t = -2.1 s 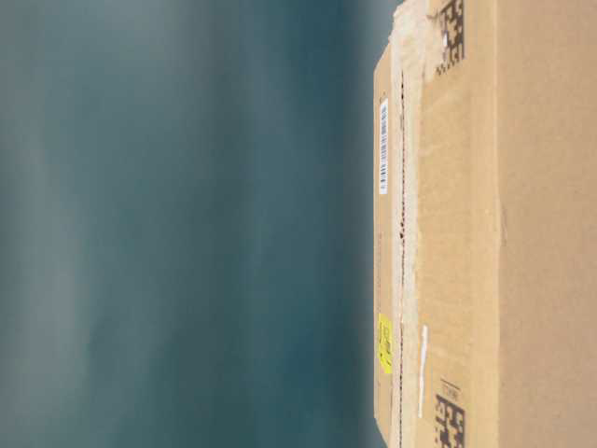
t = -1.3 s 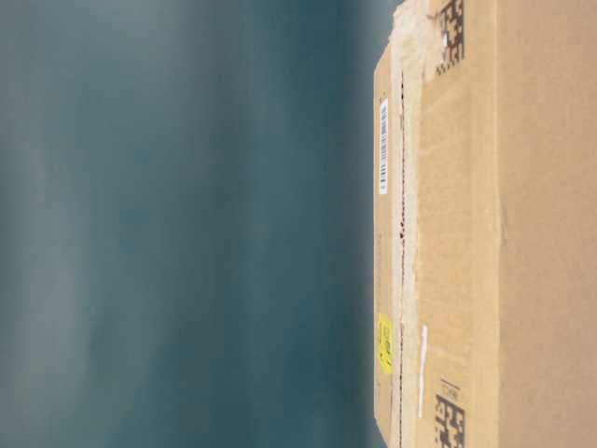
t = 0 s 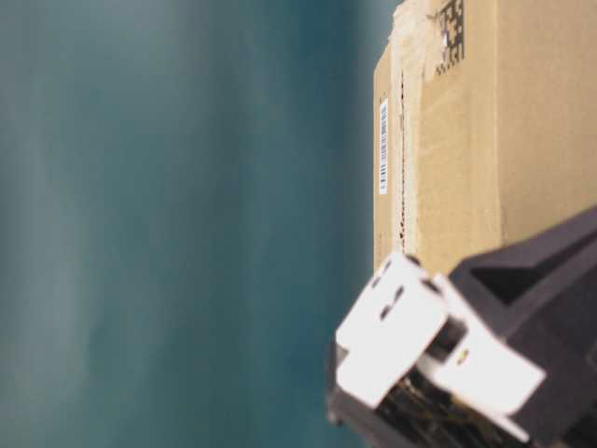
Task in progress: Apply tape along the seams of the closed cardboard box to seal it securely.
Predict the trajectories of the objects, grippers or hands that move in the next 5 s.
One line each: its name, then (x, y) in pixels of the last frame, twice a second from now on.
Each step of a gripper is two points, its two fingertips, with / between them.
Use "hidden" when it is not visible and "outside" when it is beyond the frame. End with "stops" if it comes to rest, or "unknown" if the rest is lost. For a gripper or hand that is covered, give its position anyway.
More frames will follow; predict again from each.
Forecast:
strip of brown tape: hidden hidden hidden (366, 72) (321, 146) (360, 190) (401, 217) (401, 220) (401, 221) (403, 224) (404, 226)
robot's left gripper: outside outside outside (169, 144)/(185, 148) (228, 208)/(237, 211) (277, 225)/(285, 228) (336, 257)/(344, 262) (342, 262)/(349, 267) (344, 263)/(351, 268) (347, 265)/(354, 270) (357, 272)/(364, 277)
robot's right gripper: outside outside outside outside outside outside outside outside (171, 125)/(191, 139) (306, 220)/(302, 215) (351, 225)/(343, 217)

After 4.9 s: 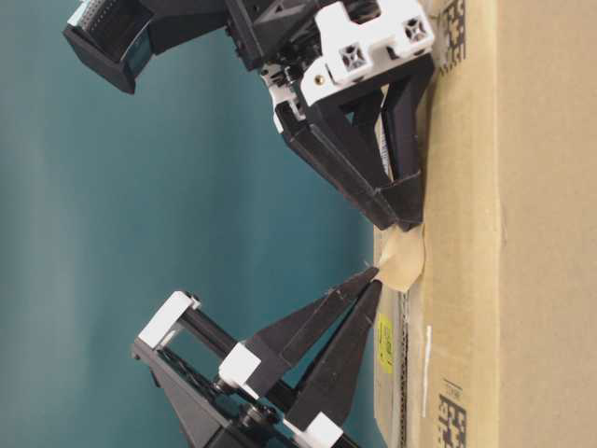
strip of brown tape: (404, 226) (404, 229) (408, 233) (407, 241) (408, 244) (408, 244) (407, 244) (406, 244) (406, 245) (409, 245) (412, 245)
robot's left gripper: (354, 271)/(361, 276) (363, 278)/(382, 293) (331, 253)/(412, 318) (333, 260)/(420, 335) (340, 259)/(423, 346) (349, 264)/(426, 359) (330, 268)/(408, 360) (228, 277)/(273, 302) (284, 260)/(286, 261) (347, 230)/(350, 231) (422, 269)/(425, 269)
robot's right gripper: (352, 225)/(344, 217) (351, 225)/(342, 218) (349, 222)/(346, 218) (362, 214)/(358, 211) (370, 207)/(366, 204) (373, 205)/(369, 202) (374, 204)/(369, 201) (359, 202)/(355, 199) (299, 222)/(299, 220) (329, 270)/(328, 267) (369, 252)/(367, 249)

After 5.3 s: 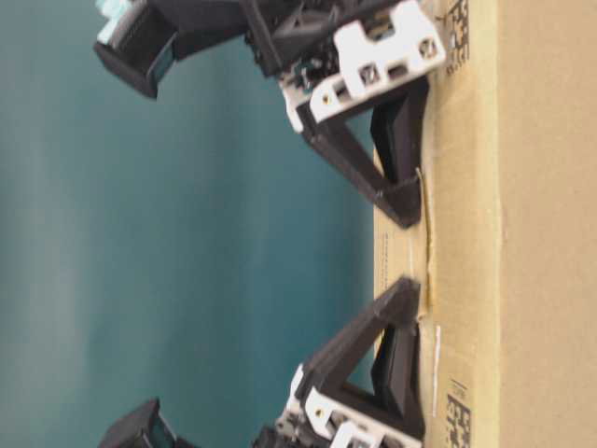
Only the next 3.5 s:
robot's left gripper: (430, 310)/(433, 311) (424, 323)/(426, 324) (390, 246)/(393, 246) (420, 253)/(423, 254) (453, 302)/(457, 303) (457, 330)/(461, 332) (248, 357)/(248, 359) outside
robot's right gripper: (381, 214)/(378, 212) (381, 182)/(379, 182) (333, 234)/(332, 232) (374, 268)/(371, 265) (409, 230)/(406, 228) (409, 187)/(406, 187) (172, 49)/(176, 56) outside

